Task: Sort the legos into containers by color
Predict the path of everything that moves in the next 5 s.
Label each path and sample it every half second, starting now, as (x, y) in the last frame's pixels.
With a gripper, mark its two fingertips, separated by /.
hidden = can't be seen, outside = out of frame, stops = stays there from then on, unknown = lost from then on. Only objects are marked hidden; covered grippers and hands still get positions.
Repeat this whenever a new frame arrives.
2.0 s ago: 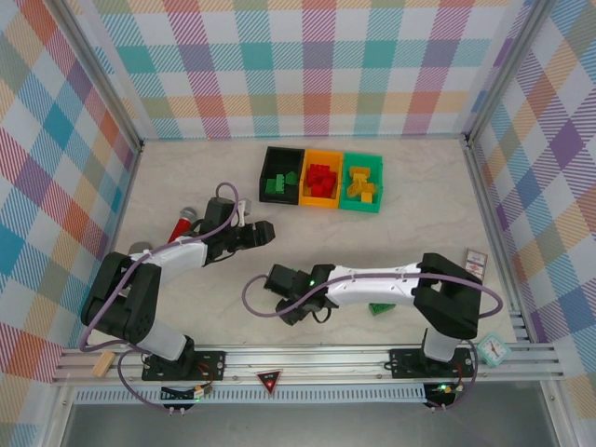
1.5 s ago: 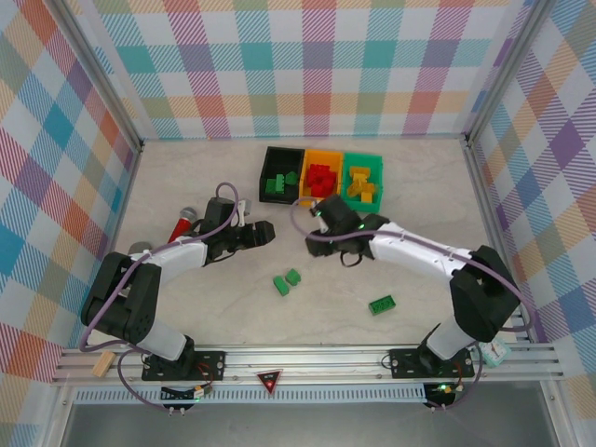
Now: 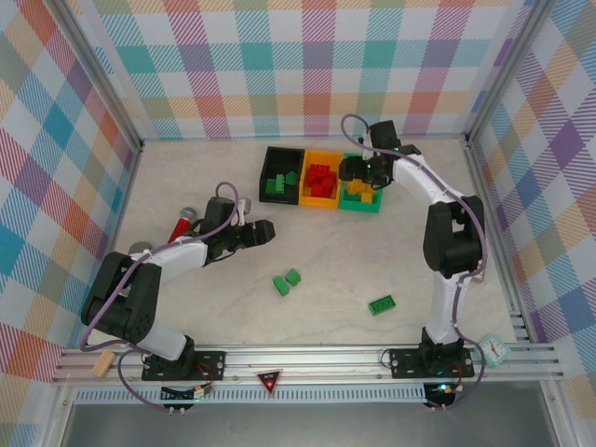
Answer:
long green lego brick: (382, 305) (382, 305) (382, 305) (382, 305) (382, 305) (379, 300) (372, 288) (365, 277) (340, 263) (304, 216) (290, 183)
robot's right gripper: (343, 175)/(364, 177) (345, 210)/(368, 211) (352, 239)/(377, 242) (364, 254)/(390, 267) (376, 272)/(401, 291) (370, 292)/(389, 308) (371, 296)/(379, 303) (366, 279)/(374, 284) (336, 262)/(345, 265) (301, 216)/(309, 218) (272, 171)/(280, 171)

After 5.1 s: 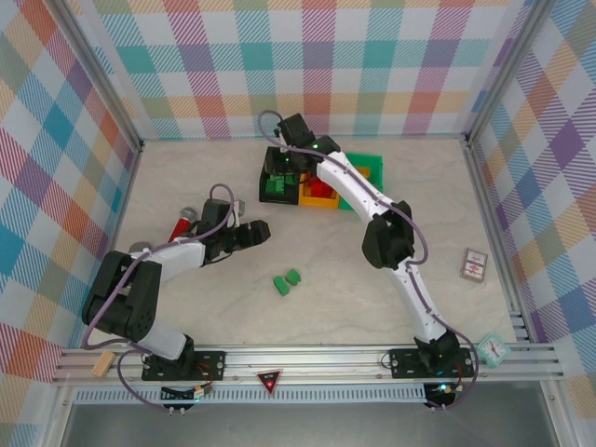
robot's left gripper: (249, 238)/(267, 231) (248, 237)/(266, 231) (248, 236)/(266, 230) (253, 237)/(271, 231) (274, 249)/(293, 250) (287, 263)/(305, 271) (287, 274)/(301, 281) (290, 276)/(301, 283) (292, 274)/(301, 279) (293, 244)/(302, 248) (283, 182)/(291, 183)
robot's right gripper: (272, 166)/(281, 166) (277, 163)/(293, 163) (281, 179)/(302, 179) (309, 214)/(337, 209) (327, 227)/(357, 220) (333, 239)/(363, 232) (335, 235)/(365, 230) stops

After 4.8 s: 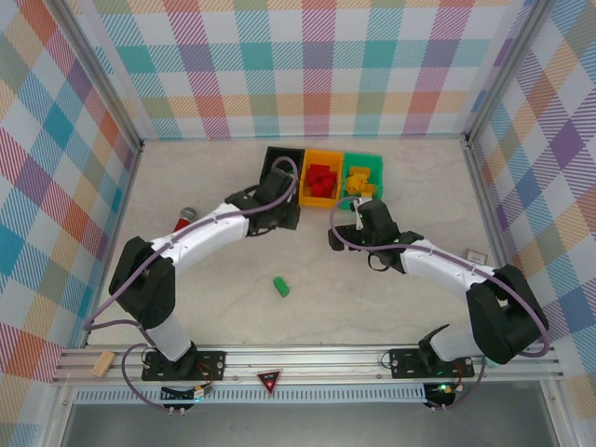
robot's left gripper: (284, 213)/(292, 214) (279, 167)/(287, 167) (279, 151)/(288, 151) (275, 163)/(291, 161) (274, 198)/(291, 197) (271, 245)/(289, 247) (265, 277)/(285, 279) (270, 281)/(291, 282) (271, 288)/(290, 290) (281, 284)/(286, 285) (280, 272)/(285, 273)

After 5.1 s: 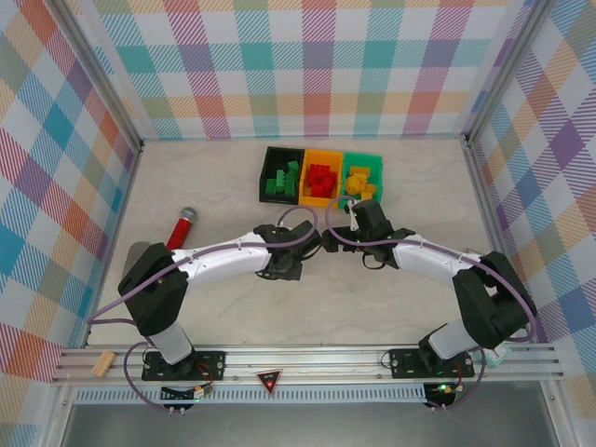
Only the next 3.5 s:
robot's left gripper: (280, 269)/(285, 270) (278, 230)/(283, 231) (280, 174)/(285, 174) (279, 153)/(284, 153) (272, 169)/(292, 167) (233, 194)/(257, 190) (165, 220)/(198, 204) (163, 234)/(195, 222)
robot's right gripper: (328, 238)/(356, 234) (328, 238)/(356, 234) (328, 238)/(357, 234) (328, 238)/(356, 234) (326, 237)/(355, 233) (333, 234)/(363, 231) (389, 204)/(425, 207) (411, 223)/(444, 229)

